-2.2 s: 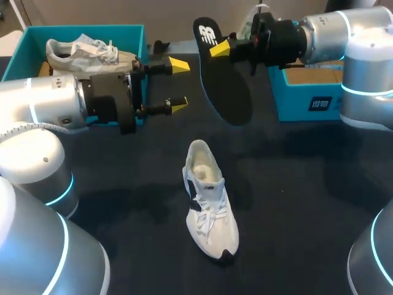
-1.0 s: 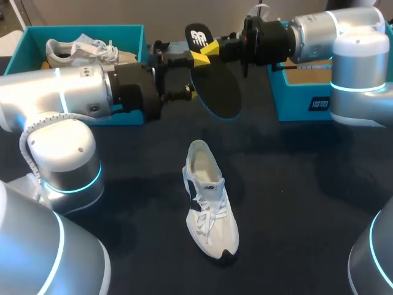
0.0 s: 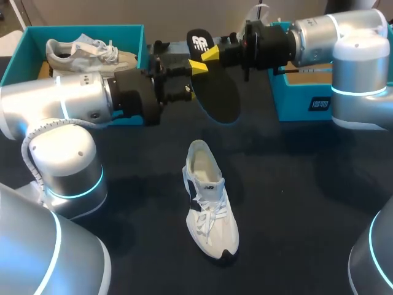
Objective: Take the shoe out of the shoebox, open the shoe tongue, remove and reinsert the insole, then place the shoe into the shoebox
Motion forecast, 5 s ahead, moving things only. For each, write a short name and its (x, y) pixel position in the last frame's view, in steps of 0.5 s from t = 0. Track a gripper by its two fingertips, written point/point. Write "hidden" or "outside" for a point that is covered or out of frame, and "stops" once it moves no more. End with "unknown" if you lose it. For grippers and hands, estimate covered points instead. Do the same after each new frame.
black and blue insole: (214, 79) (214, 79) (214, 79) (214, 78) (212, 77) (197, 84) (190, 80) (185, 73) (183, 75) (183, 83) (184, 91)
robot's left gripper: (206, 70)/(205, 86) (207, 71)/(206, 84) (206, 75)/(206, 81) (207, 77)/(207, 79) (205, 77)/(205, 79) (187, 82)/(187, 85) (182, 83)/(182, 85) (178, 72)/(179, 75) (176, 74)/(176, 75) (170, 74)/(171, 74) (176, 81)/(176, 80)
robot's right gripper: (202, 60)/(202, 61) (202, 60)/(202, 61) (202, 60)/(202, 61) (202, 60)/(202, 61) (203, 55)/(203, 66) (214, 49)/(214, 79) stops

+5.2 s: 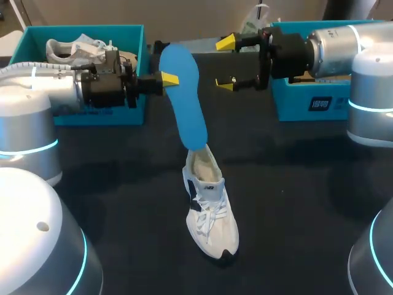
black and blue insole: (184, 95) (189, 104) (192, 107) (192, 107) (192, 107) (192, 108) (191, 108) (191, 108) (191, 108) (189, 105) (180, 91)
robot's left gripper: (178, 83)/(178, 82) (184, 90)/(184, 88) (185, 94)/(185, 92) (185, 94)/(185, 92) (185, 94)/(185, 92) (185, 94)/(185, 92) (185, 94)/(185, 92) (185, 94)/(185, 92) (185, 94)/(185, 92) (185, 94)/(185, 92) (176, 84)/(176, 83)
robot's right gripper: (216, 50)/(216, 81) (215, 51)/(220, 81) (203, 25)/(221, 61) (185, 21)/(219, 49) (166, 36)/(206, 51) (157, 45)/(199, 50) (159, 33)/(200, 41) (181, 40)/(215, 56) (196, 46)/(219, 71) (209, 53)/(216, 84) (217, 58)/(212, 89)

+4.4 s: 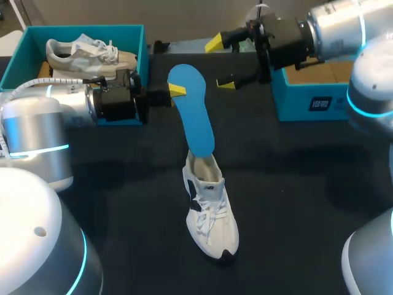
black and blue insole: (191, 108) (182, 94) (171, 76) (166, 63) (166, 57) (165, 73) (165, 79) (167, 82) (174, 79) (180, 80) (183, 81)
robot's left gripper: (185, 94)/(185, 92) (179, 86)/(178, 85) (165, 72)/(165, 72) (160, 65)/(160, 66) (162, 66)/(162, 68) (160, 76)/(161, 78) (161, 76)/(162, 79) (161, 82)/(161, 84) (170, 78)/(170, 80) (173, 79)/(173, 81) (177, 79)/(177, 81)
robot's right gripper: (206, 52)/(217, 82) (216, 57)/(212, 89) (219, 59)/(213, 91) (223, 54)/(219, 88) (224, 56)/(220, 90) (224, 57)/(219, 91) (223, 55)/(218, 90) (222, 56)/(216, 91) (211, 64)/(209, 95) (202, 70)/(200, 99) (195, 71)/(196, 99)

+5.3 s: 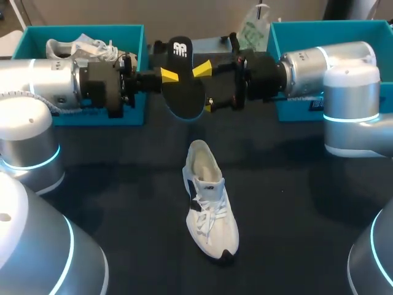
black and blue insole: (184, 81) (186, 82) (187, 82) (188, 82) (190, 82) (194, 81) (198, 79) (202, 79) (206, 79) (210, 80) (213, 78)
robot's left gripper: (177, 80)/(177, 81) (181, 81)/(181, 83) (182, 80)/(182, 82) (183, 80)/(183, 82) (183, 81)/(183, 83) (184, 81)/(184, 83) (183, 75)/(181, 91) (168, 79)/(161, 108) (169, 92)/(157, 123) (164, 94)/(149, 127) (163, 103)/(151, 133)
robot's right gripper: (193, 76)/(194, 103) (188, 82)/(189, 100) (187, 86)/(188, 98) (186, 87)/(187, 95) (187, 89)/(188, 95) (188, 90)/(188, 92) (191, 91)/(191, 92) (201, 89)/(201, 90) (205, 88)/(205, 89) (209, 91)/(210, 92) (212, 90)/(212, 91)

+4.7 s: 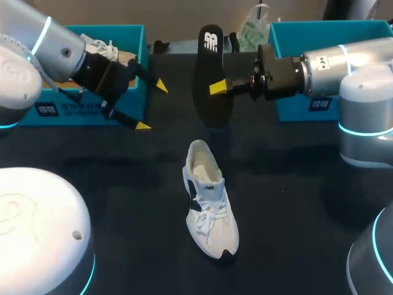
black and blue insole: (212, 80) (214, 76) (214, 81) (214, 91) (209, 105) (207, 108) (204, 110) (202, 112) (206, 112) (201, 116) (199, 119)
robot's left gripper: (164, 94)/(149, 126) (164, 116)/(156, 145) (165, 130)/(163, 157) (169, 136)/(170, 161) (174, 147)/(173, 173) (176, 151)/(175, 176) (177, 156)/(178, 181) (180, 158)/(180, 183) stops
robot's right gripper: (210, 92)/(210, 93) (212, 91)/(212, 92) (211, 96)/(211, 96) (211, 107)/(211, 107) (206, 122)/(206, 122) (203, 124)/(203, 124) (202, 128)/(202, 128) (200, 130)/(200, 130) (204, 130)/(203, 129) (198, 133)/(198, 133) (195, 136)/(195, 136)

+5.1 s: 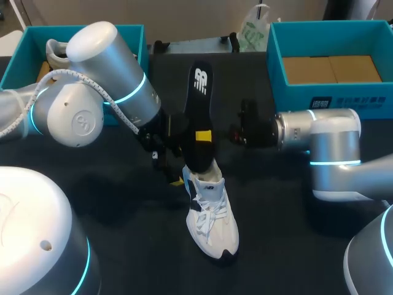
black and blue insole: (199, 119) (201, 124) (201, 132) (201, 143) (201, 147) (201, 149) (201, 151) (200, 151) stops
robot's right gripper: (196, 137)/(196, 137) (199, 141)/(199, 141) (198, 149)/(198, 149) (201, 160)/(200, 160) (204, 172)/(204, 172) (204, 177)/(203, 177) (200, 173)/(197, 171) (198, 164)/(195, 162) (197, 158)/(195, 156) (198, 162)/(196, 160) (196, 158)/(194, 156)

